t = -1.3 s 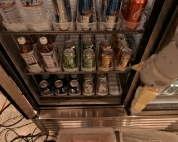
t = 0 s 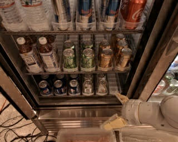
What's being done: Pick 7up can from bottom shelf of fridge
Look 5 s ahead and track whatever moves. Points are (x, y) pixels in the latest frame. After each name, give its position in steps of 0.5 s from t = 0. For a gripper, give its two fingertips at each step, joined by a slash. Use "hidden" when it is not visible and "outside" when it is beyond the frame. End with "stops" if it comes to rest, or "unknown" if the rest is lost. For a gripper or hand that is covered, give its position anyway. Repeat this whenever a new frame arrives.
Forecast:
robot gripper: (115, 94)/(101, 127) (109, 90)/(92, 118) (111, 92)/(93, 120) (115, 92)/(94, 118) (119, 93)/(96, 116) (119, 91)/(96, 111) (119, 88)/(96, 105) (117, 88)/(97, 104) (110, 91)/(101, 97) (111, 90)/(100, 98) (111, 90)/(99, 99)

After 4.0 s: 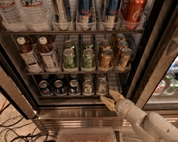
robot gripper: (110, 91)/(101, 97) (111, 90)/(100, 98) (111, 90)/(99, 99) (110, 89)/(98, 97) (112, 87)/(97, 97) (113, 86)/(96, 97) (111, 87)/(97, 95) (109, 84)/(95, 93) (109, 83)/(96, 91) (110, 82)/(96, 89) (108, 82)/(96, 88)

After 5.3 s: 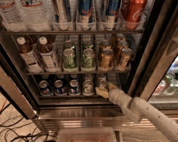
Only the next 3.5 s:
silver 7up can: (103, 87) (103, 87) (104, 86) (104, 86) (104, 86) (101, 88) (98, 90) (98, 90)
robot gripper: (107, 83)/(96, 88) (107, 83)/(97, 88) (108, 82)/(98, 88) (108, 81)/(98, 88) (108, 80)/(98, 88) (103, 80)/(94, 92) (100, 82)/(92, 97) (100, 81)/(92, 98)

